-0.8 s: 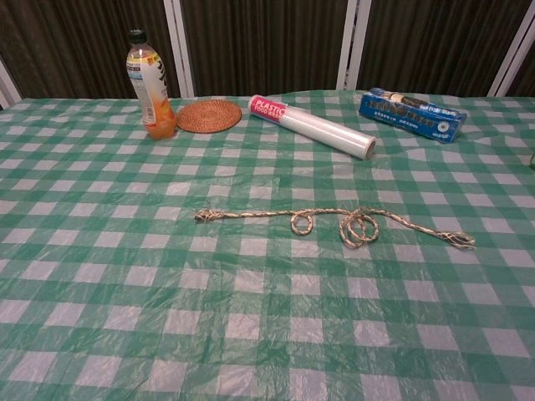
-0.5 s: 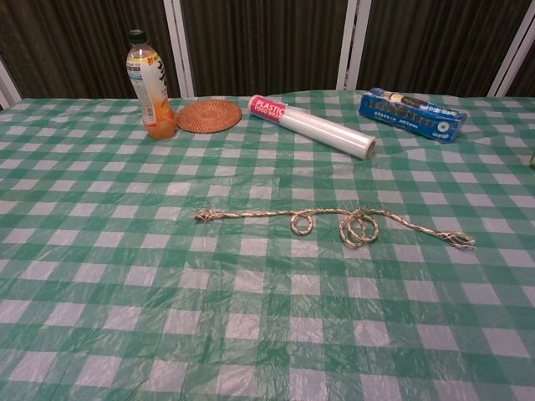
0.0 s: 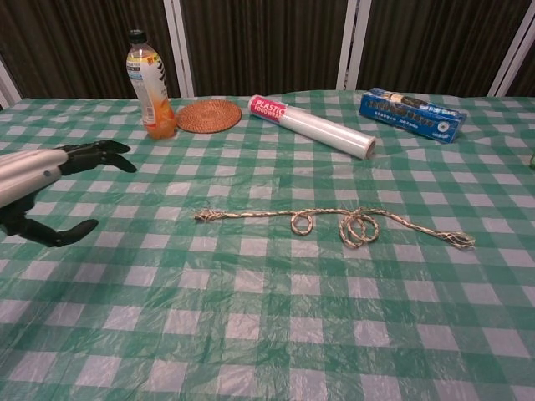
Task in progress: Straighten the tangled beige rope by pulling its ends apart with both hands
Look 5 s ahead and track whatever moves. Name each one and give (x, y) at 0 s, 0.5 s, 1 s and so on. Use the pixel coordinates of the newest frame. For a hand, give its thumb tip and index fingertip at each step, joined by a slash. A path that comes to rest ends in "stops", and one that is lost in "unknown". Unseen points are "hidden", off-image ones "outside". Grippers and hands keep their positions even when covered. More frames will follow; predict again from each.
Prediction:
beige braided rope: (341, 224) (341, 224) (341, 224) (341, 224) (341, 224) (338, 223) (325, 222) (306, 221) (302, 221) (299, 221) (297, 220)
left robot hand: (97, 222)/(135, 170) (162, 217)/(183, 192) (207, 212)/(217, 205) (213, 219)/(224, 209) (212, 220)/(219, 216) (206, 215)/(210, 211) (190, 211)/(193, 207) (170, 209)/(173, 205) (165, 207)/(168, 203) stops
right robot hand: outside outside outside outside outside outside outside (488, 234)/(474, 206) (423, 221)/(415, 203) (407, 227)/(402, 216) (406, 222)/(402, 217)

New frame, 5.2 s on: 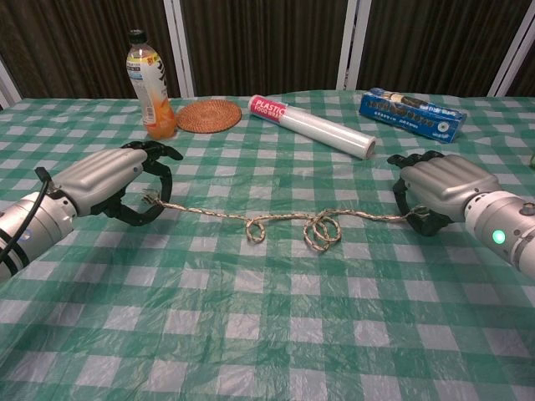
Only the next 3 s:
beige braided rope: (297, 220) (297, 218) (303, 221) (301, 211) (301, 227) (301, 241) (301, 241)
left robot hand: (161, 206)/(164, 201) (124, 200)/(127, 196) (61, 203)/(64, 199) (28, 211)/(31, 206) (24, 221)/(27, 216) (31, 234)/(46, 220) outside
right robot hand: (409, 217)/(405, 214) (434, 203)/(431, 200) outside outside outside outside outside

